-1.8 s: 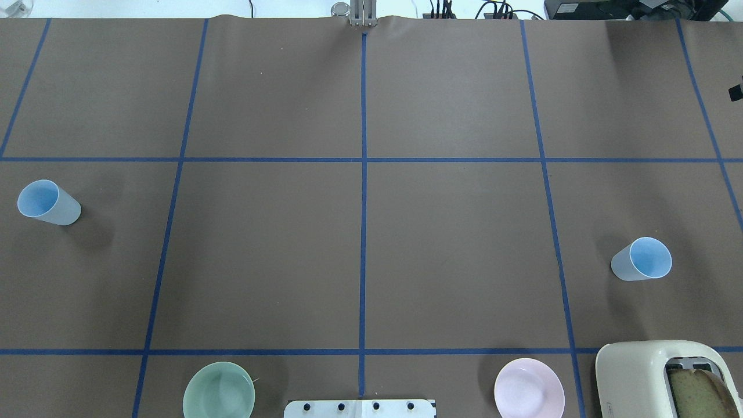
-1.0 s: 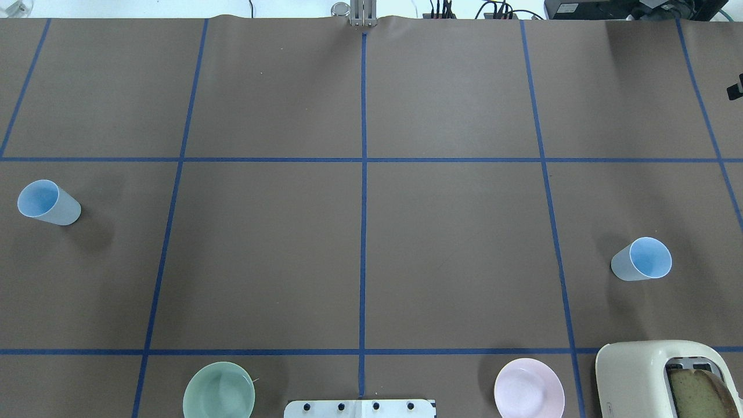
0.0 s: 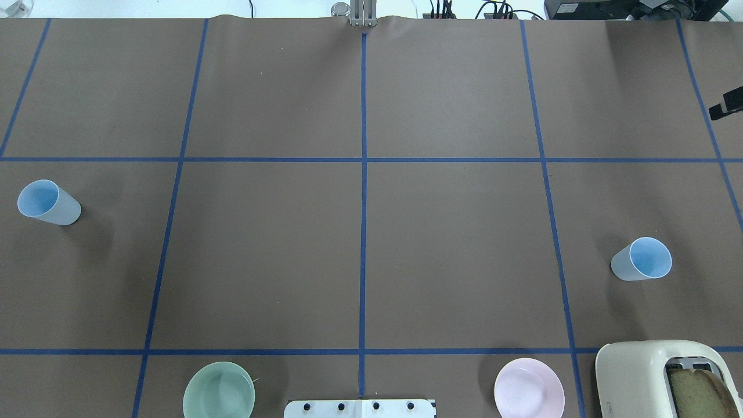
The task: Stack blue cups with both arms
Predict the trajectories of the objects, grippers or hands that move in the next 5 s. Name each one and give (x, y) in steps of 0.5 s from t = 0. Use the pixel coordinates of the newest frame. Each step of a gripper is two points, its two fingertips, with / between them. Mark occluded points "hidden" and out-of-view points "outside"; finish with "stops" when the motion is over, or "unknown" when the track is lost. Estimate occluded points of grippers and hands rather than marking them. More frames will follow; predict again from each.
robot's left gripper: outside outside/(15, 156) outside/(34, 169) outside/(38, 174) (3, 168)/(42, 174) (3, 173)/(41, 179) outside/(36, 195) (6, 195)/(42, 202) (16, 197)/(42, 202) (22, 197)/(41, 201) (32, 199)/(34, 199)
robot's right gripper: (714, 114)/outside (712, 116)/outside (712, 116)/outside (717, 132)/outside (706, 171)/outside (704, 181)/outside (703, 181)/outside (702, 180)/(742, 178) (701, 182)/(741, 180) (698, 185)/(738, 183) (695, 188)/(735, 185)

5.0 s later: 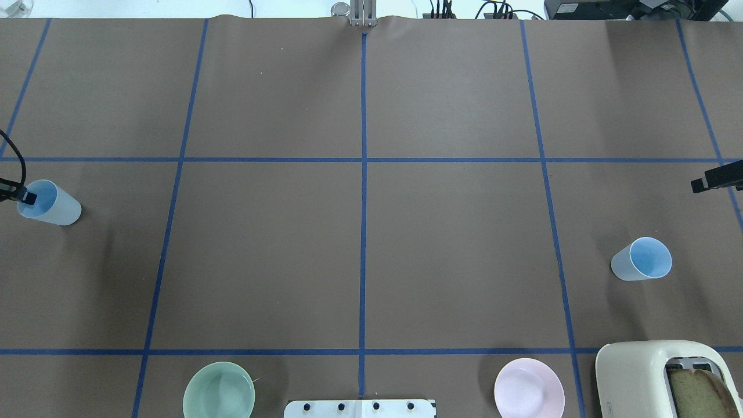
light blue cup: (50, 202) (58, 198) (102, 183) (152, 167) (202, 151) (227, 150) (243, 154) (258, 159) (264, 162) (270, 166) (307, 180)
light blue cup: (642, 259) (642, 259) (642, 259) (642, 259) (642, 259) (642, 259) (642, 259) (641, 258) (634, 253) (628, 249) (593, 206)
robot's left gripper: (32, 199)/(34, 199) (40, 195)/(41, 195) (71, 166)/(72, 166) (122, 134)/(123, 134) (185, 143)/(186, 143) (220, 155)/(221, 154) (235, 159)/(237, 158) (237, 160)/(239, 160) (238, 161)/(240, 161) (246, 165)/(247, 165) (289, 182)/(290, 182)
robot's right gripper: (695, 188)/(735, 185) (684, 199)/(724, 196) (668, 225)/(708, 221) (648, 241)/(687, 237) (646, 246)/(685, 241) (654, 255)/(693, 249) (651, 257)/(687, 252) (646, 255)/(678, 251) (652, 251)/(661, 251) (647, 247)/(648, 247) (615, 210)/(616, 210)

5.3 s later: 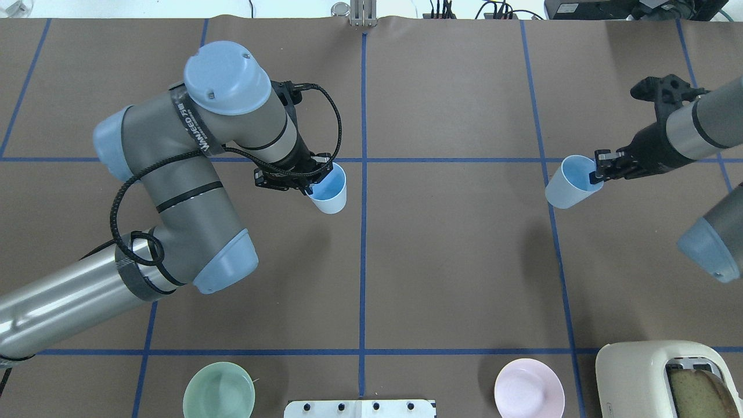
light blue cup: (327, 188) (346, 202) (351, 209) (355, 215) (358, 220) stops
light blue cup: (574, 181) (550, 149) (547, 142) (548, 138) (549, 134) (550, 133) (549, 131) (531, 124) (496, 115) (446, 126) (409, 140)
robot's left gripper: (308, 189)/(309, 188) (328, 202)/(330, 202) (339, 216)/(341, 215) (342, 220)/(343, 220) (341, 221)/(342, 221) (337, 222)/(346, 220) (323, 221)/(363, 213) (309, 200)/(355, 190) (223, 149)/(268, 142) (112, 105)/(155, 102) (3, 80)/(47, 76)
robot's right gripper: (592, 179)/(593, 179) (567, 145)/(568, 145) (566, 135)/(567, 135) (567, 133)/(569, 133) (567, 132)/(569, 132) (569, 131)/(570, 131) (569, 129)/(570, 130) (558, 117)/(559, 118) (517, 114)/(518, 114) (466, 124)/(467, 125) (427, 140)/(428, 141)

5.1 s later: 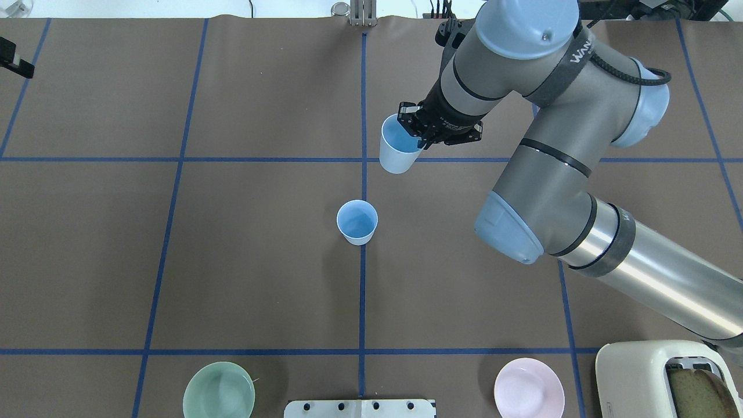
light blue cup: (401, 143) (376, 159) (363, 176) (359, 191) (356, 202) (356, 207) stops
robot's left gripper: outside/(29, 73) outside outside stops
robot's right gripper: (421, 144)/(423, 144) (398, 160)/(399, 161) (383, 178)/(384, 179) (380, 191)/(382, 191) (376, 201)/(378, 201) stops

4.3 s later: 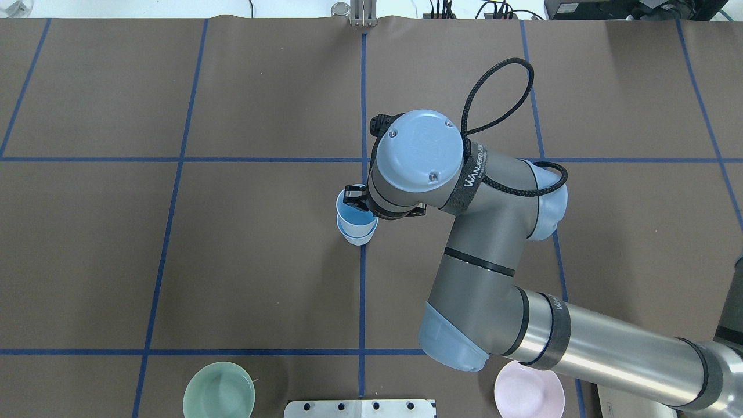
robot's right gripper: (378, 211)/(379, 211) (379, 208)/(380, 208) (378, 206)/(379, 206) (377, 206)/(381, 206) (363, 200)/(397, 204) (387, 162)/(436, 164) (519, 95)/(567, 89) (647, 80)/(694, 71) (721, 98)/outside outside outside

